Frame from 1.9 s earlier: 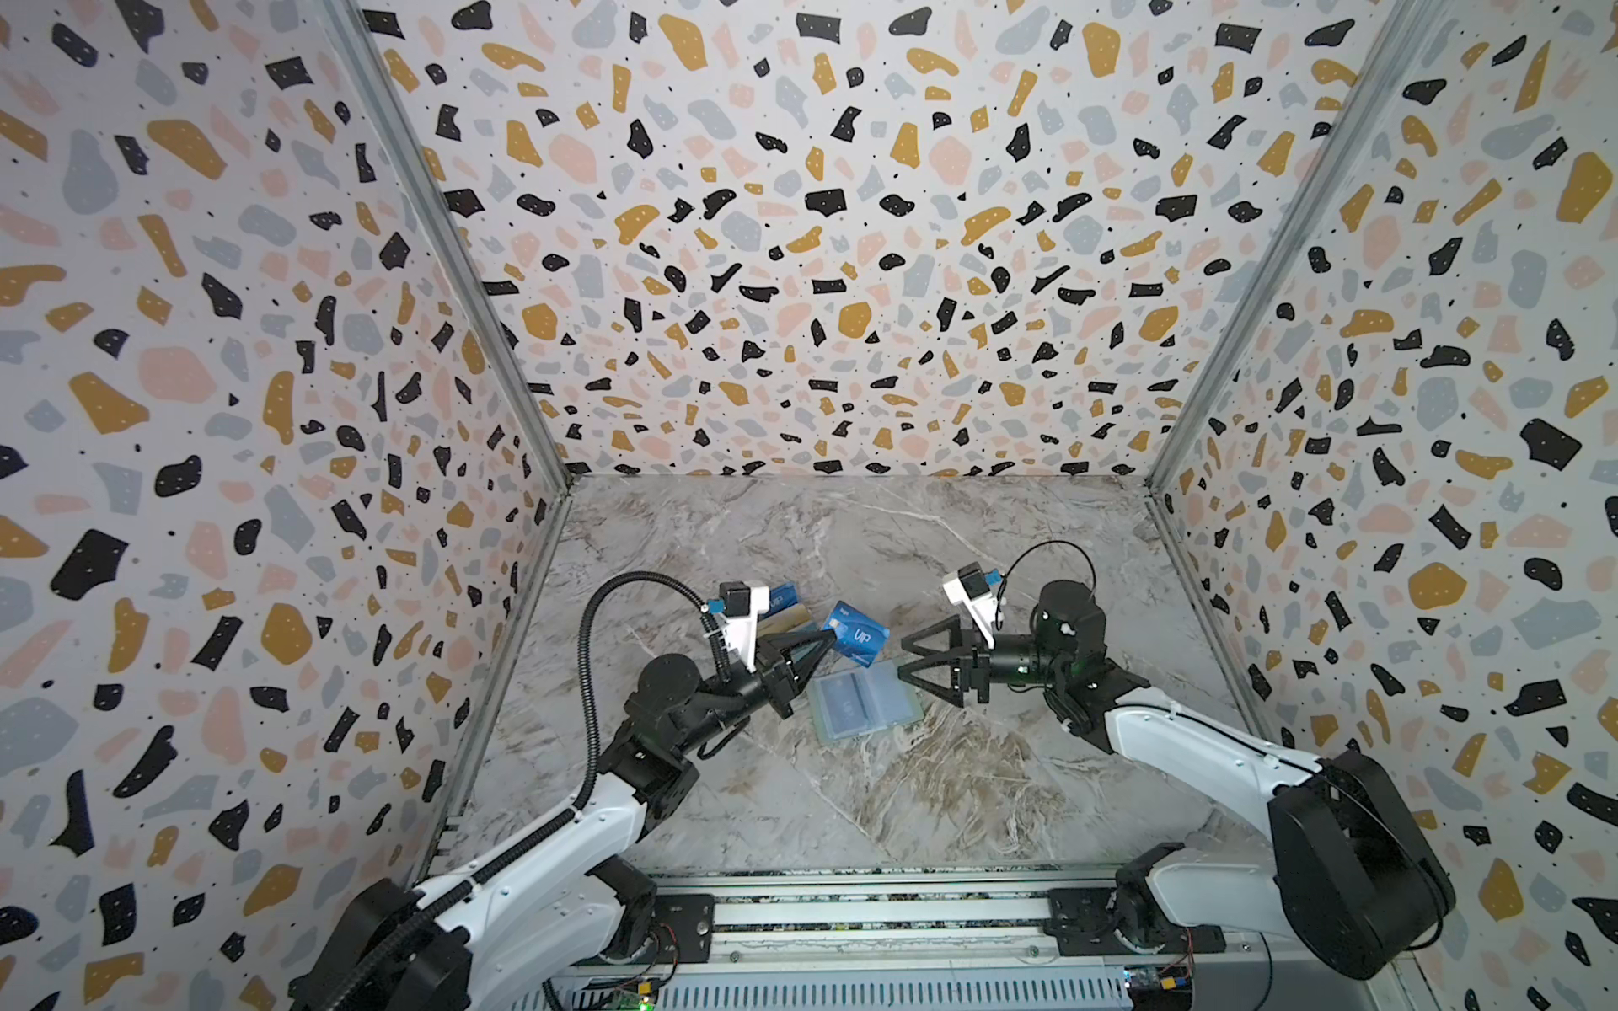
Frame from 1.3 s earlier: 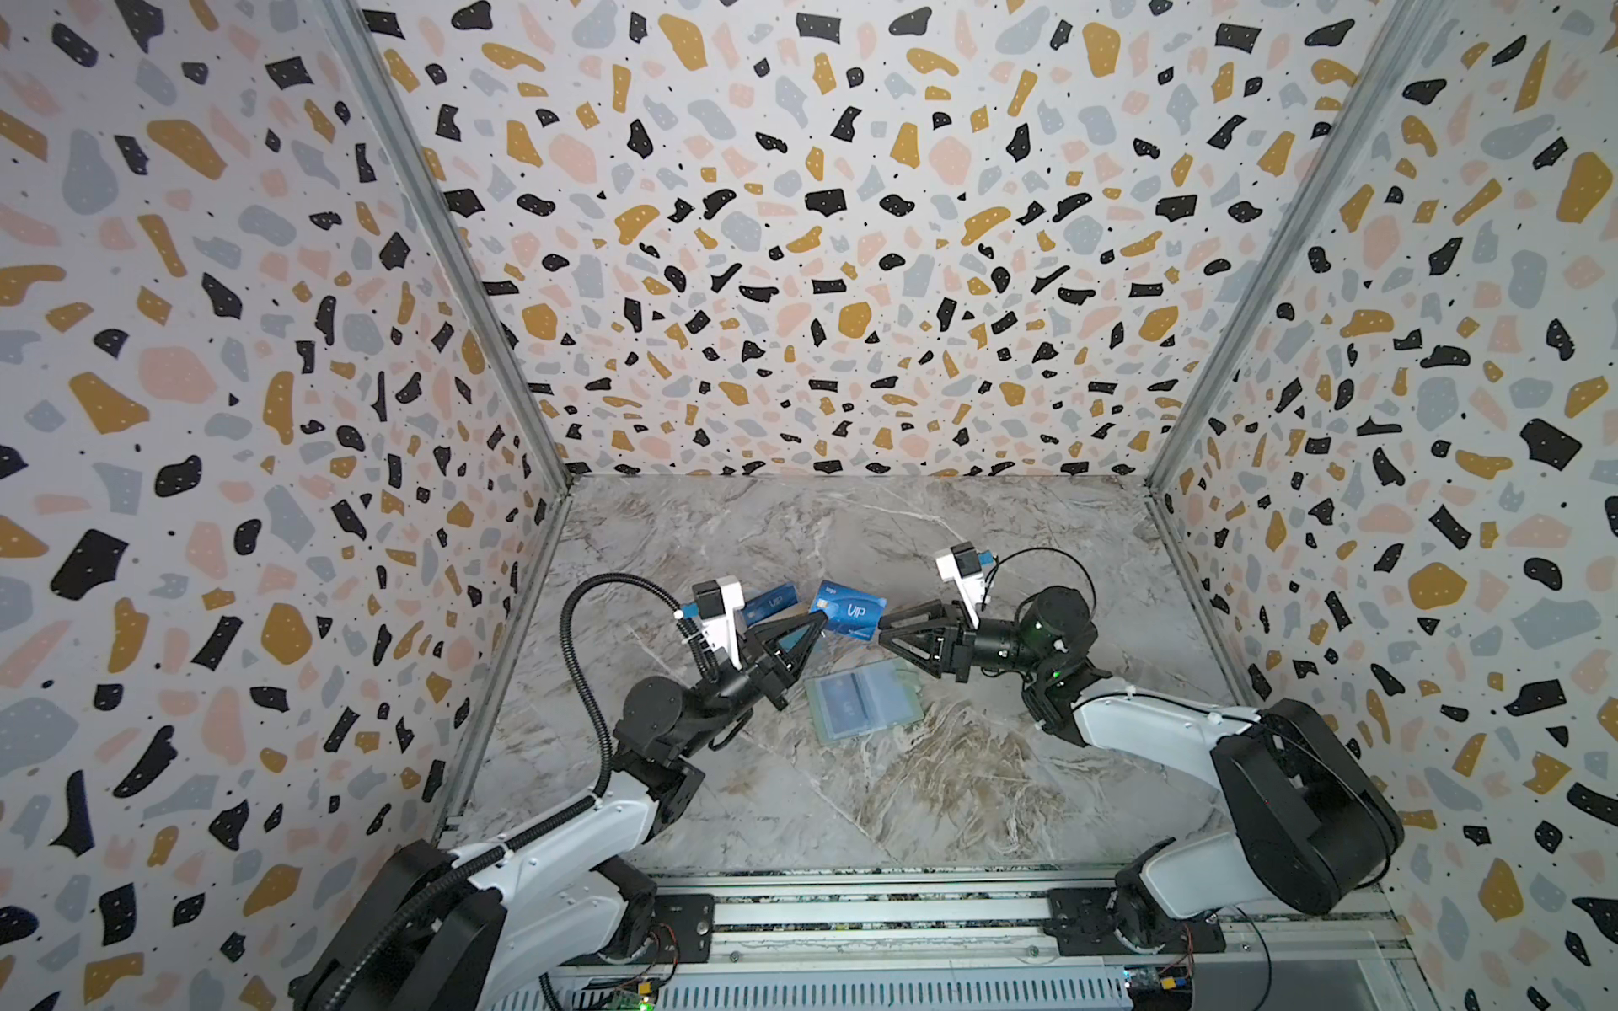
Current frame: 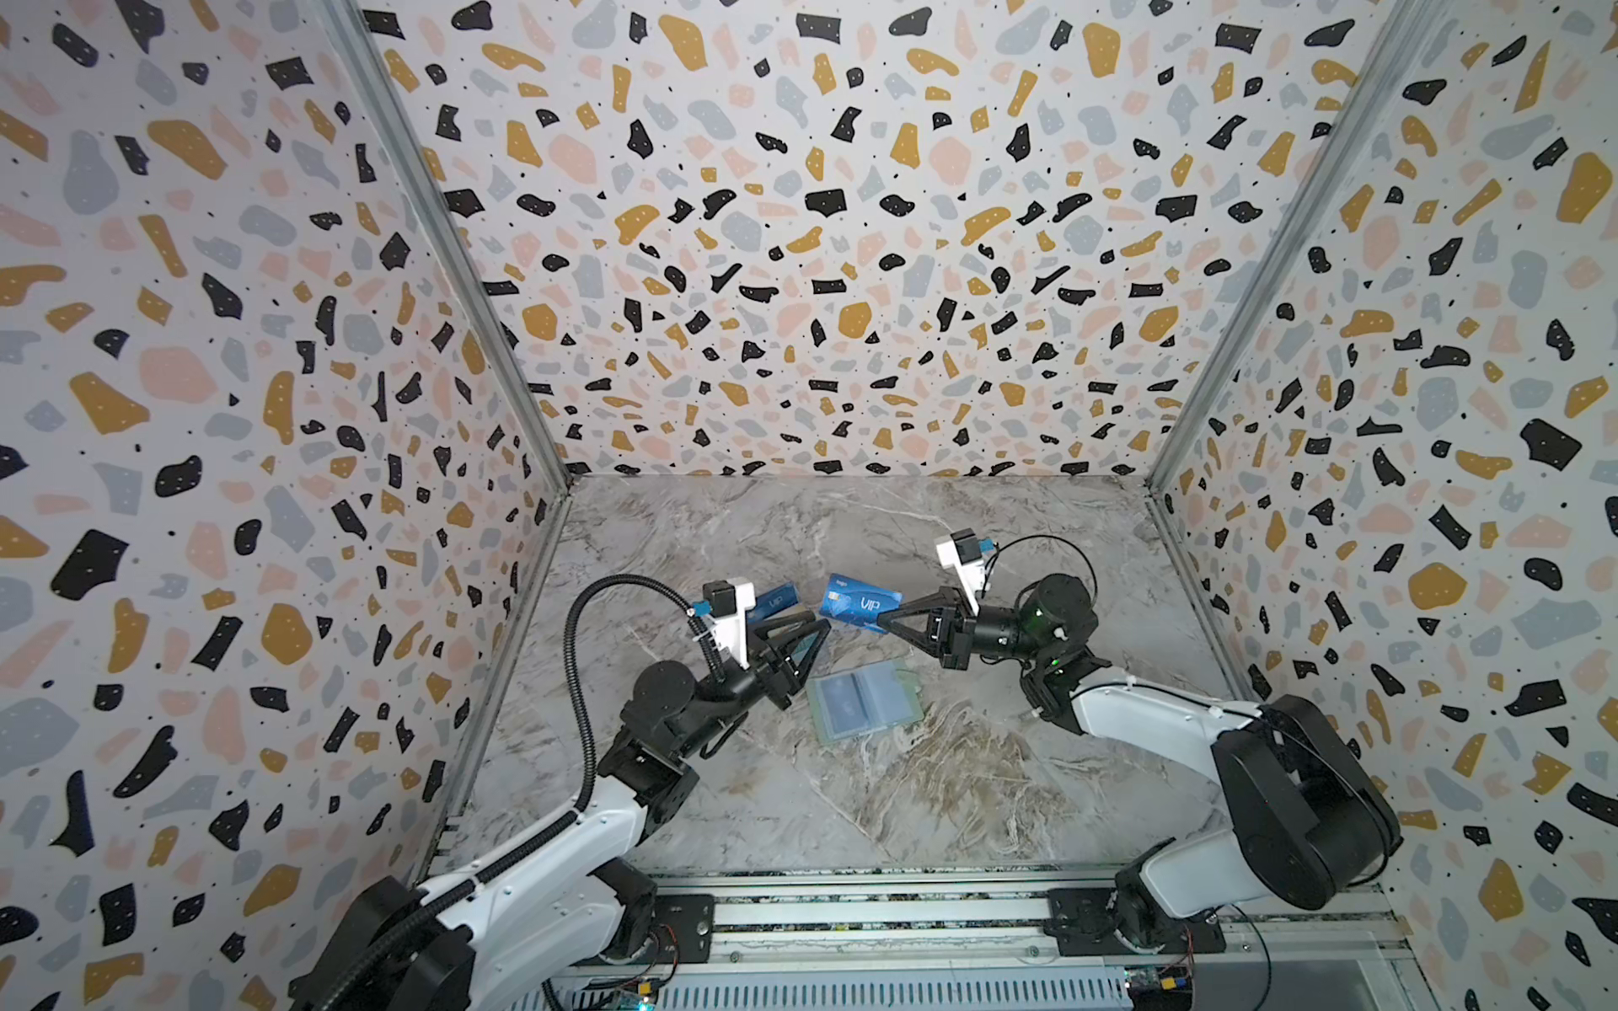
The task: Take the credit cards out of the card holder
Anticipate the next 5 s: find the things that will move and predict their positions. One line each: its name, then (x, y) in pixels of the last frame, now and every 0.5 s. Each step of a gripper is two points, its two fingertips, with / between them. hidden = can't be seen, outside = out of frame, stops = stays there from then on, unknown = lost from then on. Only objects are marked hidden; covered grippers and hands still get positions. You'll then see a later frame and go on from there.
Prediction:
blue VIP card: (862, 602) (871, 625) (862, 672) (849, 705) (847, 710) (847, 704) (829, 676) (796, 637) (781, 617) (771, 602) (772, 602)
robot's left gripper: (811, 613)/(825, 622) (805, 614)/(837, 636) (813, 651)/(837, 683) (833, 676)/(845, 703) (843, 695)/(849, 711) (847, 700)/(847, 701) (835, 671)/(836, 672) (790, 636)/(791, 637) (779, 617)/(779, 618) (769, 590)/(770, 591) (771, 591)/(771, 592)
robot's right gripper: (879, 615)/(879, 615) (891, 633)/(891, 632) (886, 682)/(886, 681) (868, 711)/(868, 711) (866, 711)/(866, 711) (866, 708)/(866, 700) (871, 692)/(879, 667) (906, 653)/(929, 622) (912, 649)/(938, 621) stops

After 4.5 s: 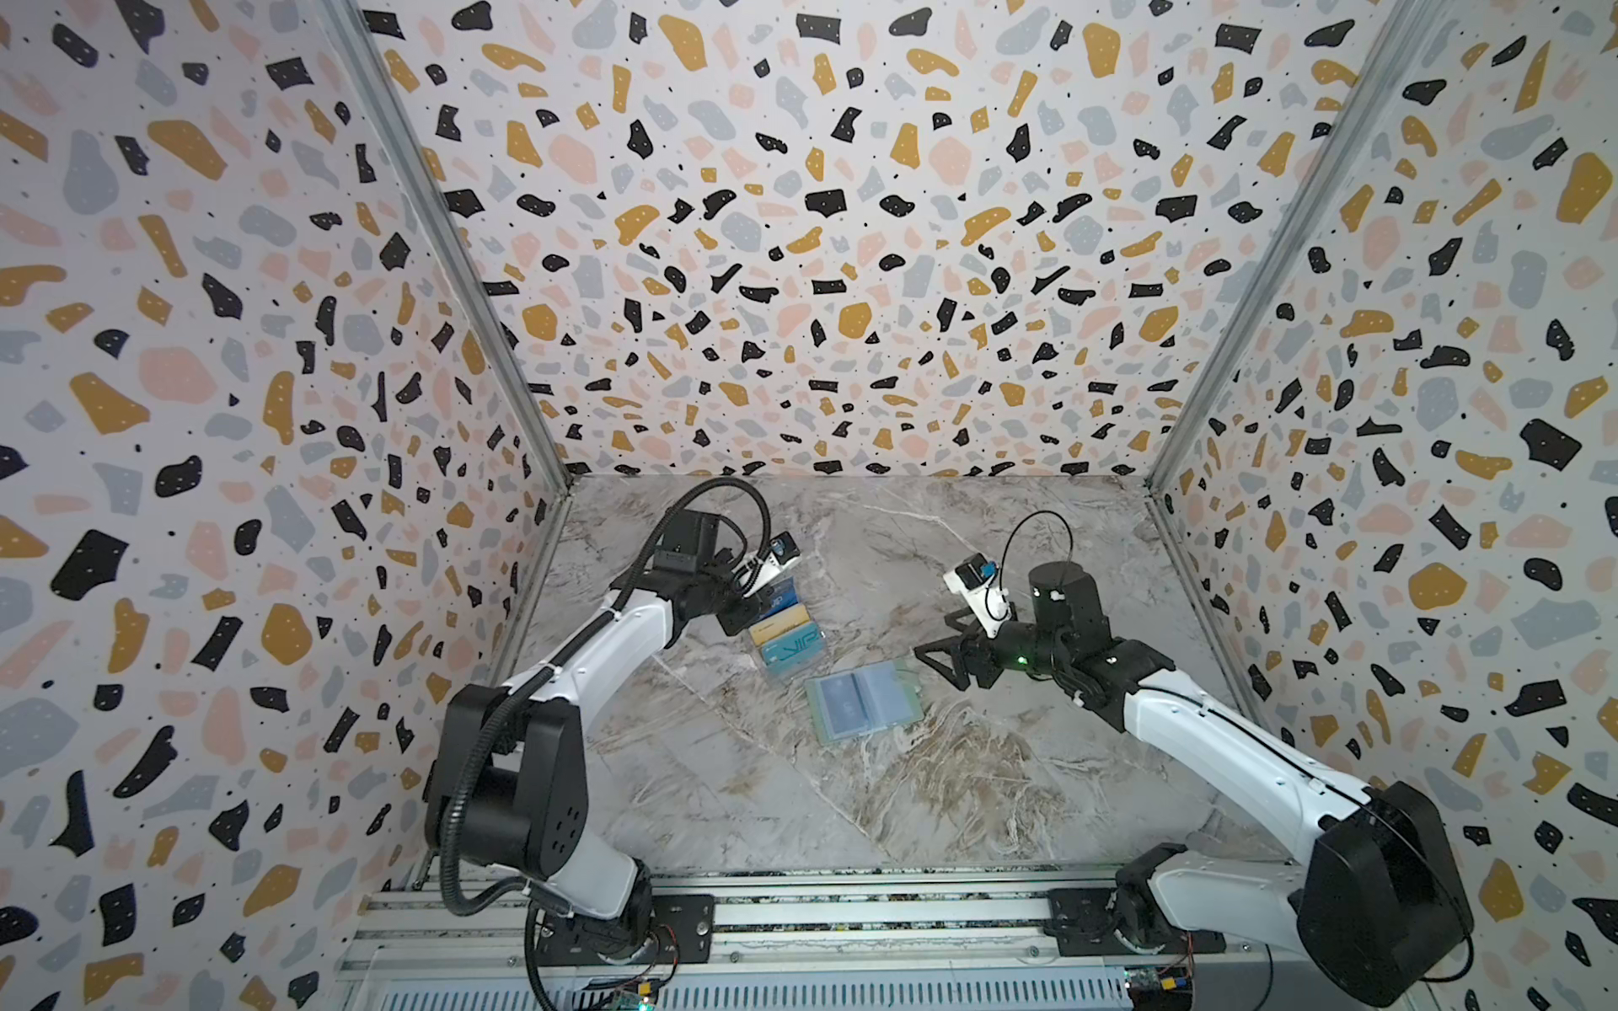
robot's left gripper: (769, 590)/(770, 591) (771, 591)/(771, 592) (773, 597)/(773, 597) (775, 608)/(775, 609) (774, 608)/(776, 612) (772, 604)/(777, 613) (768, 583)/(775, 594) (745, 561)/(761, 576) (770, 608)/(790, 622) (781, 655)/(798, 664) (809, 690)/(819, 694)
robot's right gripper: (917, 650)/(945, 622) (918, 649)/(947, 620) (919, 647)/(948, 619) (919, 647)/(949, 619) (920, 647)/(949, 618) (920, 648)/(949, 620) (922, 653)/(950, 623) (923, 651)/(951, 622) (911, 653)/(940, 627) (897, 654)/(927, 628) (881, 667)/(910, 641)

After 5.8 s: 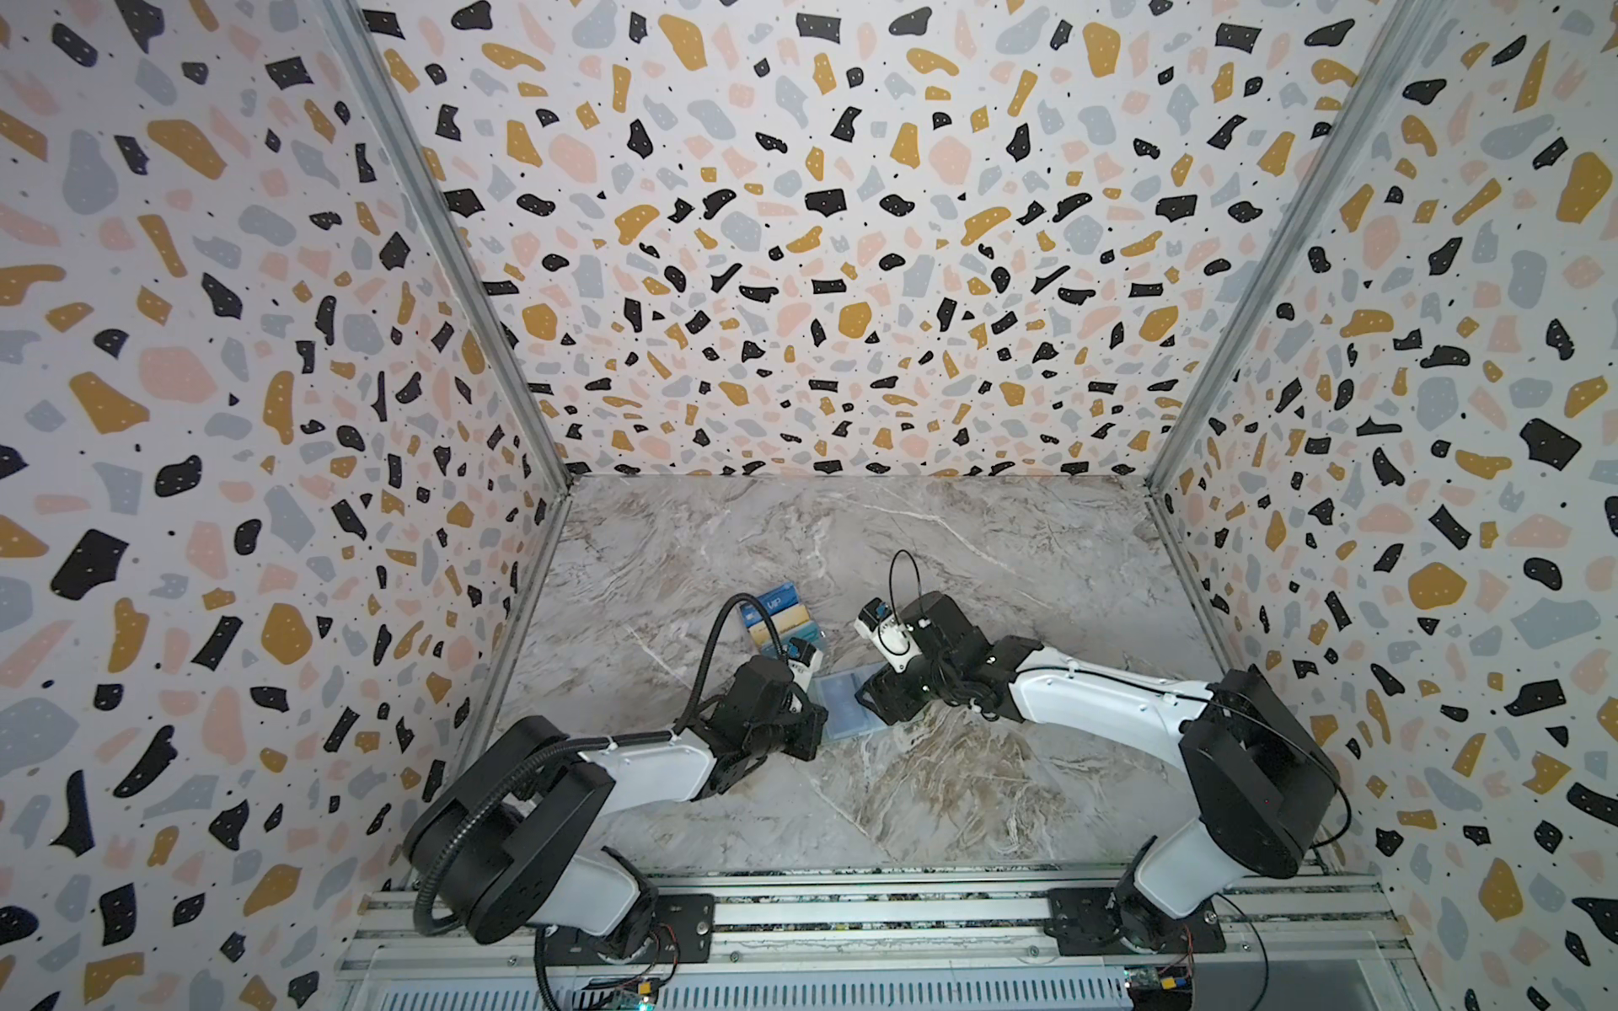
robot's right gripper: (857, 698)/(885, 673) (847, 706)/(877, 680) (835, 707)/(865, 680) (832, 717)/(859, 692) (830, 724)/(858, 698) (832, 716)/(858, 693) (839, 707)/(860, 691) (841, 718)/(865, 697) (830, 727)/(854, 702) stops

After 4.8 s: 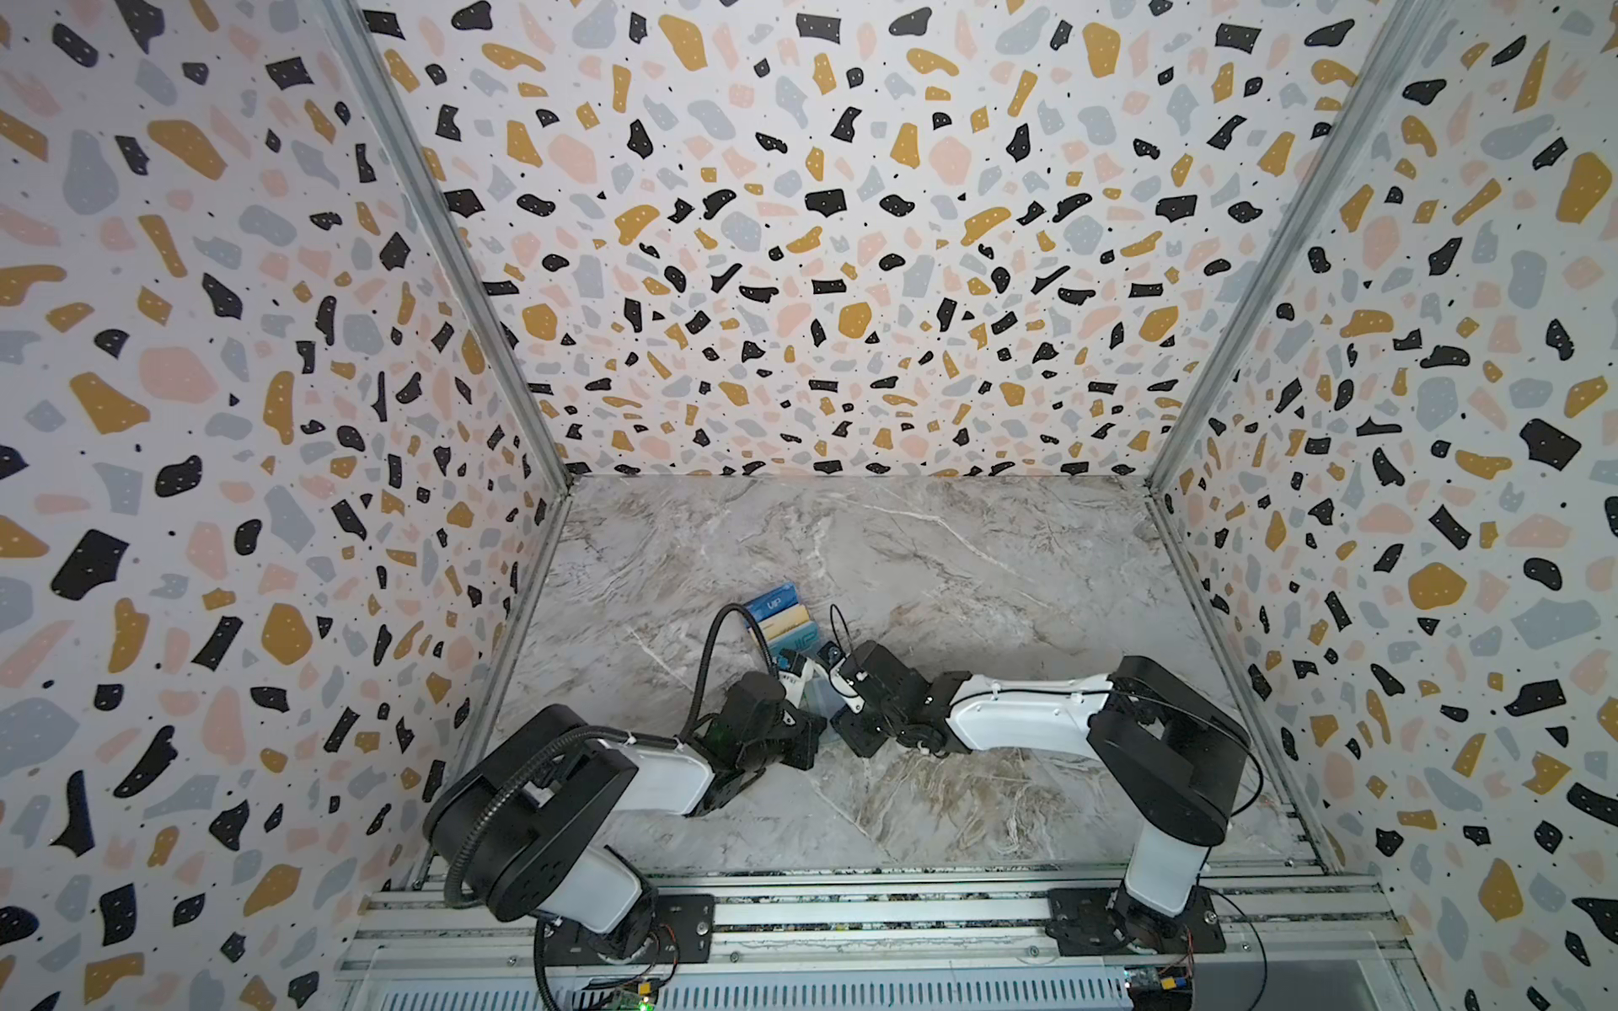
robot's right gripper: (834, 728)/(858, 703) (832, 729)/(857, 702) (837, 722)/(858, 701) (854, 706)/(873, 692) (881, 696)/(901, 682) (904, 685)/(925, 673) (909, 672)/(928, 664) (885, 671)/(898, 667) (871, 687)/(882, 685) (854, 693)/(865, 691) (853, 697)/(864, 695)

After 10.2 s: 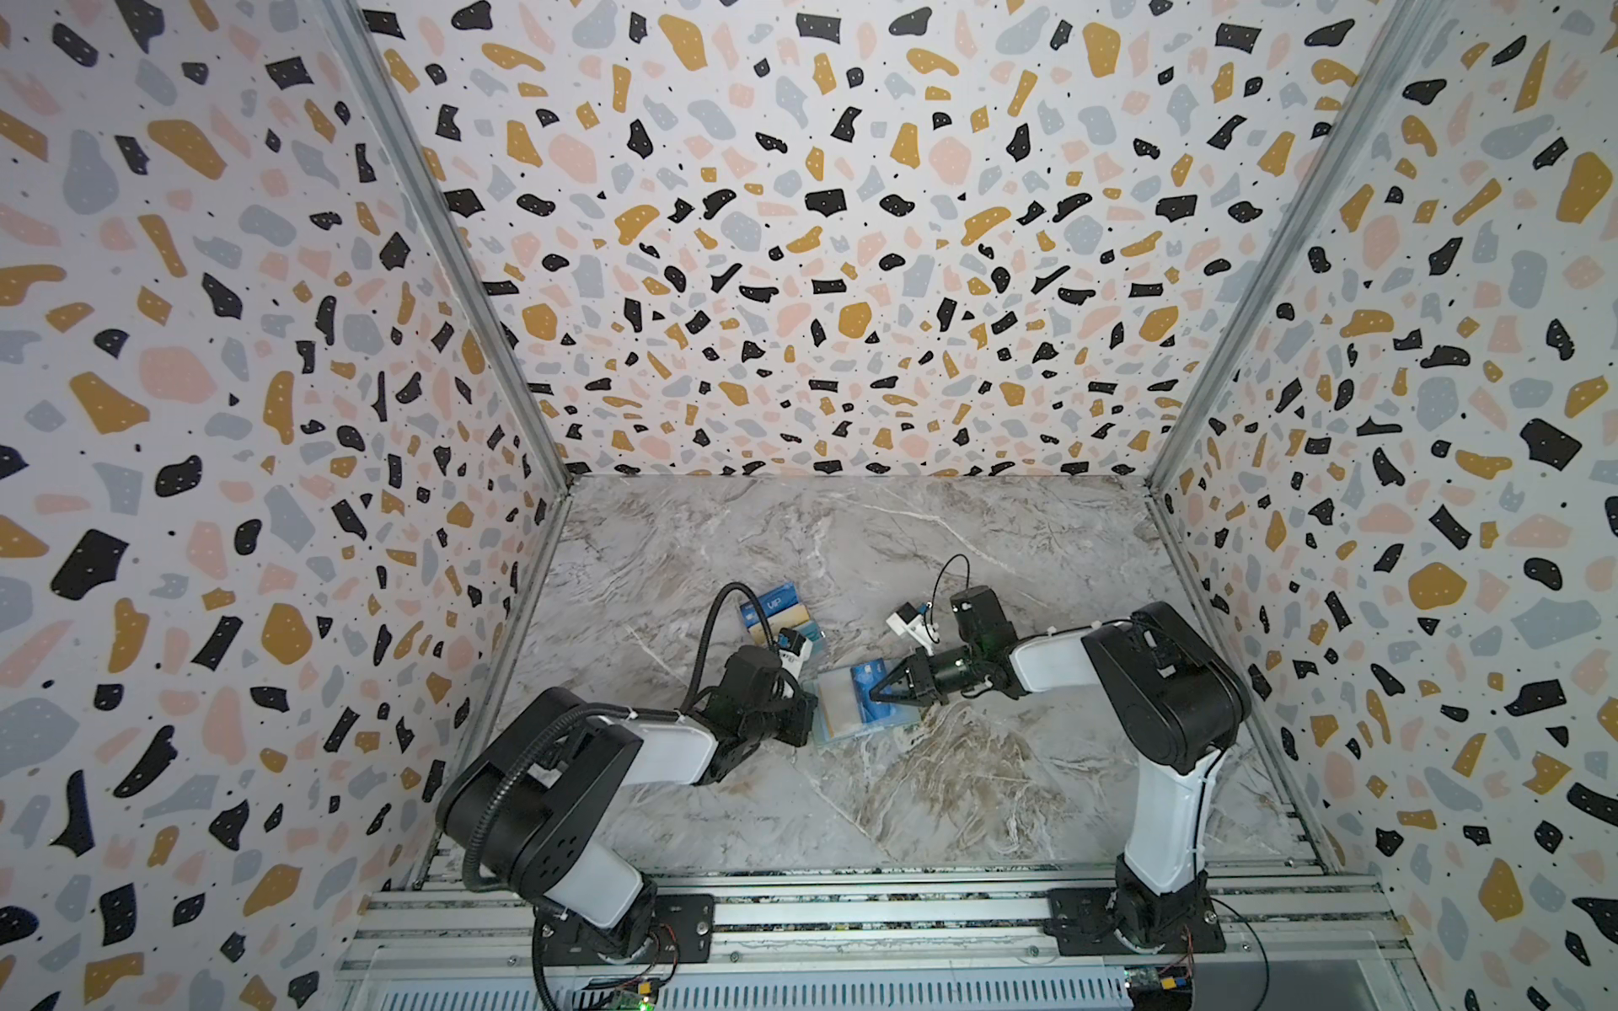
second blue VIP card: (872, 690) (881, 681) (886, 660) (889, 645) (882, 659) (877, 666) (877, 661) (877, 657) (862, 621) (842, 591) (827, 584)
robot's left gripper: (813, 703)/(813, 703) (811, 702)/(815, 703) (813, 658)/(826, 663) (804, 633)/(840, 651) (840, 644)/(863, 670) (860, 658)/(871, 676) (866, 662)/(869, 668) (866, 644)/(866, 644) (840, 587)/(840, 587) (816, 585)/(816, 585) (801, 583)/(801, 583)
robot's right gripper: (871, 696)/(871, 696) (883, 688)/(883, 688) (887, 661)/(887, 661) (890, 653)/(890, 653) (889, 666)/(889, 666) (876, 682)/(876, 681) (875, 682)/(875, 682) (885, 672)/(881, 656) (893, 653)/(892, 634) (868, 627)/(864, 611) (855, 607)/(851, 595)

